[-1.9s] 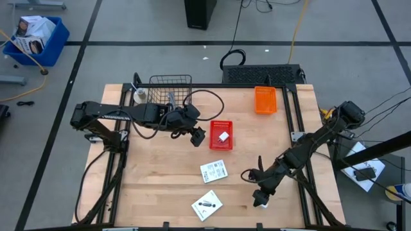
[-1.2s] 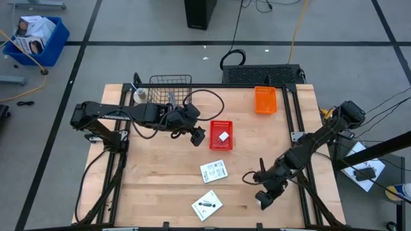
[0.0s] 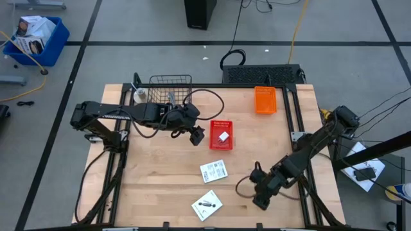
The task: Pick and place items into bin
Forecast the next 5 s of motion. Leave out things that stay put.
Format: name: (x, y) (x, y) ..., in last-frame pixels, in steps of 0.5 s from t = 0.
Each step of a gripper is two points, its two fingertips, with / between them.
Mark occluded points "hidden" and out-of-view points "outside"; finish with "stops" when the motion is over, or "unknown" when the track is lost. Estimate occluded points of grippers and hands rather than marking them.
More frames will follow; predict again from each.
white charger plug: hidden hidden hidden hidden hidden hidden hidden (229, 151) hidden (230, 137) (224, 138)
robot's right gripper: (259, 204)/(265, 194) (257, 206)/(263, 195) (259, 207)/(264, 197) (261, 211)/(266, 201) (259, 210)/(264, 201) (262, 207)/(264, 203) (255, 183)/(256, 178) (231, 153)/(233, 151) (247, 157)/(248, 153) (229, 138)/(231, 135) (225, 140)/(227, 136)

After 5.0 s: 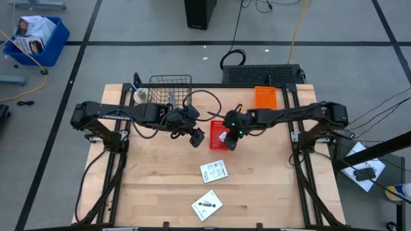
white and green box: (214, 171) (214, 171) (214, 171) (214, 171) (214, 171) (214, 171) (214, 171) (210, 173) (207, 176) stops
robot's left gripper: (196, 124)/(204, 133) (197, 123)/(205, 132) (197, 125)/(204, 135) (201, 149)/(204, 155) (204, 164)/(205, 164) (202, 176)/(202, 176) (202, 176)/(202, 176) (201, 178)/(201, 178) (205, 182)/(205, 182) (199, 171)/(199, 171) (192, 170)/(192, 170)
robot's right gripper: (225, 140)/(227, 136) (220, 141)/(223, 137) (219, 141)/(223, 135) (225, 158)/(228, 154) (230, 172)/(232, 170) (229, 173)/(230, 173) (232, 174)/(232, 174) (222, 179)/(222, 179) (217, 177)/(217, 177) (221, 179)/(221, 179) (221, 178)/(221, 178)

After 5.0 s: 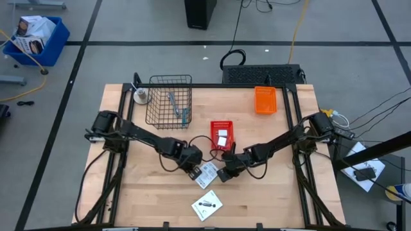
robot's left gripper: (192, 170)/(192, 170) (199, 178)/(200, 178) (199, 177)/(200, 177) (198, 176)/(198, 176) (199, 178)/(199, 178) (203, 178)/(203, 178) (203, 178)/(203, 178) (203, 178)/(204, 178) (203, 178)/(204, 179) (202, 180)/(203, 181) (191, 170)/(192, 170)
robot's right gripper: (221, 178)/(221, 178) (222, 175)/(222, 175) (222, 175)/(222, 175) (222, 176)/(222, 176) (216, 179)/(216, 179) (212, 178)/(212, 178) (211, 180)/(211, 180) stops

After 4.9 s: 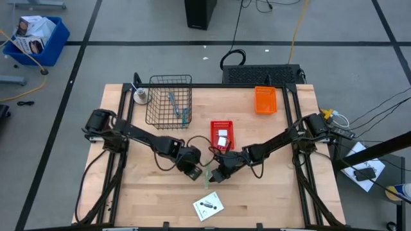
robot's left gripper: (192, 173)/(193, 174) (186, 156)/(187, 157) (178, 137)/(179, 137) (169, 120)/(169, 120) (165, 112)/(166, 113) (165, 111)/(165, 112) (165, 111)/(165, 112) (165, 114)/(165, 115) (165, 114)/(165, 116) (165, 118)/(165, 119) (165, 118)/(165, 119)
robot's right gripper: (210, 182)/(210, 182) (213, 184)/(213, 184) (230, 183)/(230, 183) (226, 180)/(226, 180) (221, 164)/(221, 164) (225, 165)/(225, 165) (218, 163)/(214, 155) (214, 163)/(209, 157) (206, 159)/(204, 151) (211, 174)/(213, 164) (210, 184)/(217, 178)

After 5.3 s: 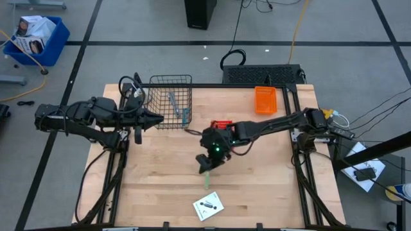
white and green box: (207, 175) (207, 175) (207, 175) (207, 175) (207, 175) (207, 175) (208, 174) (217, 152) (249, 104) (261, 93) (264, 93)
robot's right gripper: (200, 174)/(208, 171) (195, 165)/(202, 166) (201, 171)/(209, 172) (201, 173)/(211, 173) (203, 167)/(214, 167) (203, 169)/(213, 168) (208, 170)/(209, 170) (216, 148)/(217, 148) (253, 94)/(254, 94) (266, 84)/(267, 84) (263, 88)/(264, 88)

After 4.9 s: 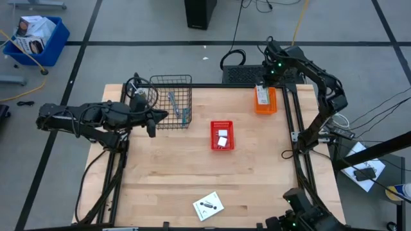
white and green box: (263, 92) (267, 96) (265, 99) (265, 99) (266, 99) (272, 99) stops
robot's left gripper: (169, 112)/(169, 113) (169, 110)/(169, 111) (168, 110)/(169, 110) (168, 108)/(169, 109) (168, 106)/(169, 106) (168, 106)/(169, 106) (169, 110)/(170, 110) (182, 135)/(183, 136) (189, 169)/(190, 170) (202, 186)/(202, 187) (198, 190)/(199, 190)
robot's right gripper: (263, 88)/(264, 88) (267, 90)/(270, 90) (268, 93)/(274, 92) (266, 94)/(271, 92) (266, 101)/(271, 98) (263, 100)/(265, 100) (255, 99)/(255, 99) (235, 119)/(235, 118) (232, 172)/(233, 172) (234, 193)/(234, 193) (225, 215)/(225, 215)

